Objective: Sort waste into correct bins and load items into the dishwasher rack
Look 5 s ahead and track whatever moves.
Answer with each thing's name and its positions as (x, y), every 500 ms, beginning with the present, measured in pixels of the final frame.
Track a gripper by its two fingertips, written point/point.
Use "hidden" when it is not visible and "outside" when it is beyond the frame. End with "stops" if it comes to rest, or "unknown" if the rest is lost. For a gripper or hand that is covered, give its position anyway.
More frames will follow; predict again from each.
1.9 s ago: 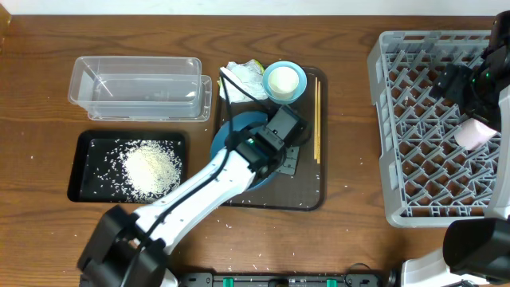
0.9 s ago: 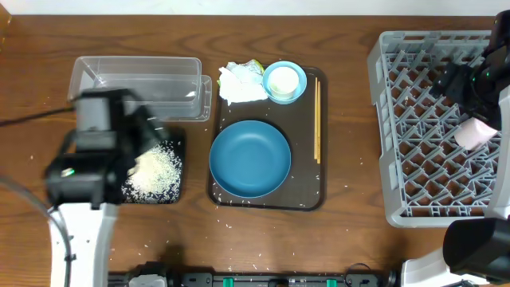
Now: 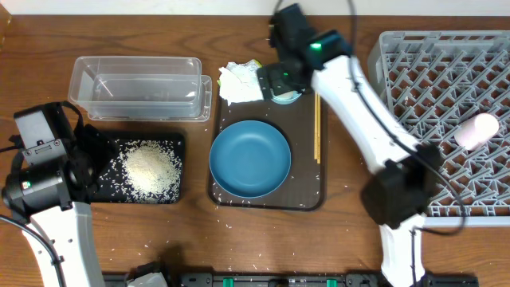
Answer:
white cup: (284, 81) hidden hidden hidden hidden (449, 37) (454, 44) (460, 56) (467, 68) (468, 63) (468, 55)
robot's right gripper: (265, 88)/(302, 77) (260, 84)/(282, 76) (266, 86)/(274, 84) (270, 86)/(270, 86) (306, 43)/(306, 43) (434, 16)/(434, 16) (457, 23)/(457, 23) (473, 45)/(473, 45) (485, 63)/(485, 63) (478, 58)/(478, 58) (464, 68)/(464, 70)

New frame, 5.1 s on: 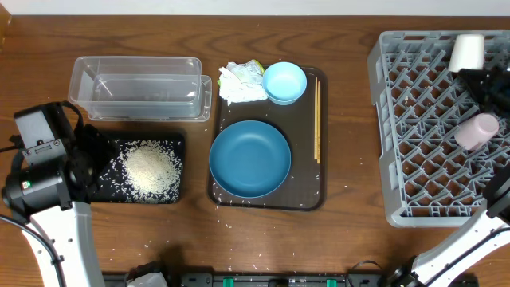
white cup: (468, 53) (451, 53) (445, 61) (444, 61) (443, 58) hidden hidden (468, 68) (470, 81) (472, 96) (472, 96)
robot's right gripper: (462, 73)/(461, 75) (505, 99)/(506, 102) (508, 58)/outside (435, 37)/(455, 45) (436, 53)/(453, 61) (451, 54)/(451, 54) (493, 52)/(493, 52) (474, 67)/(474, 67) (490, 90)/(487, 99) outside (393, 56)/(417, 67)

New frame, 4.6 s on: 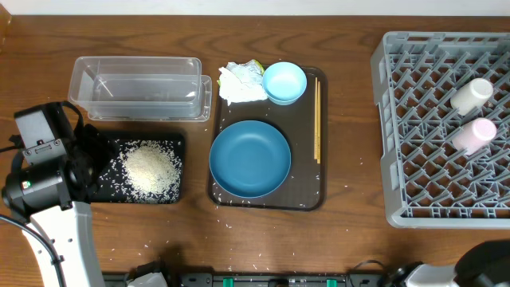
wooden chopstick: (316, 119) (316, 119) (316, 119) (315, 119) (312, 119) (372, 86) (425, 62) (399, 97) (395, 101) stops
robot's right gripper: outside (344, 69)/(380, 77) (308, 108)/(322, 109) (304, 121)/(317, 121) (311, 122)/(312, 122) (353, 77)/(353, 77) (422, 71)/(422, 71) (396, 81)/(418, 86) (342, 90)/(365, 92) (310, 117)/(325, 118) (305, 120)/(320, 120)

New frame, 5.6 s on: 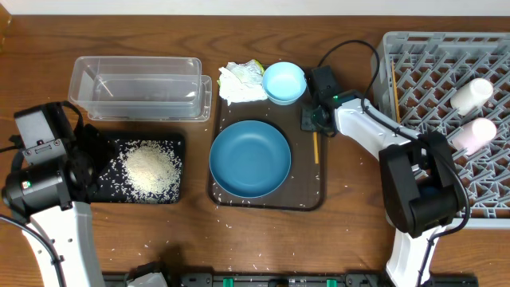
wooden chopstick: (315, 123) (315, 126) (314, 126) (313, 126) (313, 126) (313, 126) (320, 128) (411, 71) (417, 81) (406, 85) (406, 86)
robot's right gripper: (312, 123)/(314, 123) (354, 75)/(354, 75) (357, 76)/(368, 77) (295, 119)/(307, 119) (302, 119)/(314, 119) (307, 120)/(316, 121) (322, 120)/(322, 120) (413, 66)/(413, 66) (412, 75)/(419, 76) (387, 77)/(421, 85) (397, 59)/(428, 70)

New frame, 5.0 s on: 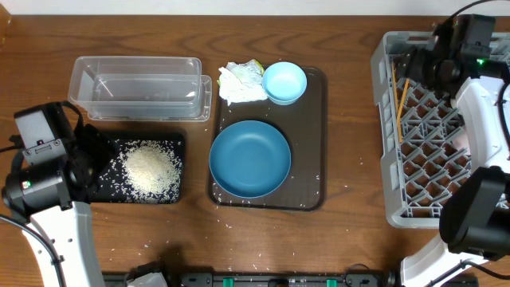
wooden chopstick: (406, 86) (406, 86) (406, 86) (406, 86) (408, 86) (404, 97) (398, 103) stops
robot's left gripper: (75, 172)/(103, 139) (75, 172)/(103, 139) (75, 172)/(103, 139) (75, 172)/(103, 139) (75, 172)/(103, 139) (75, 172)/(103, 139) (75, 172)/(103, 139) (75, 172)/(103, 139) (75, 172)/(103, 139) (78, 172)/(106, 139) (128, 171)/(153, 137)
robot's right gripper: (397, 59)/(428, 70) (397, 64)/(416, 72) (403, 69)/(409, 72) (407, 72)/(407, 72) (413, 64)/(413, 64) (411, 59)/(412, 59) (387, 58)/(411, 65) (401, 46)/(439, 58) (460, 98)/(499, 127) stops

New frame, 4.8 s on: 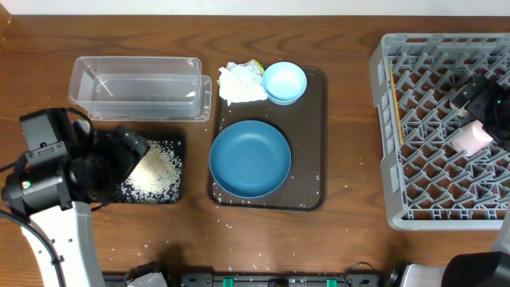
dark blue plate: (250, 159) (250, 159) (250, 159) (250, 159) (250, 159) (250, 159) (251, 159) (257, 152) (306, 114) (457, 81) (508, 74)
robot's left gripper: (124, 172)/(149, 138) (99, 186)/(121, 147) (76, 206)/(92, 162) stops
robot's right gripper: (462, 99)/(498, 130) (462, 99)/(498, 130) (461, 98)/(498, 130) (358, 100)/(389, 117) (227, 155)/(261, 133) (213, 198)/(232, 177) (221, 196)/(231, 184) (226, 186)/(226, 186) (267, 109)/(267, 109) (427, 63)/(427, 63) outside

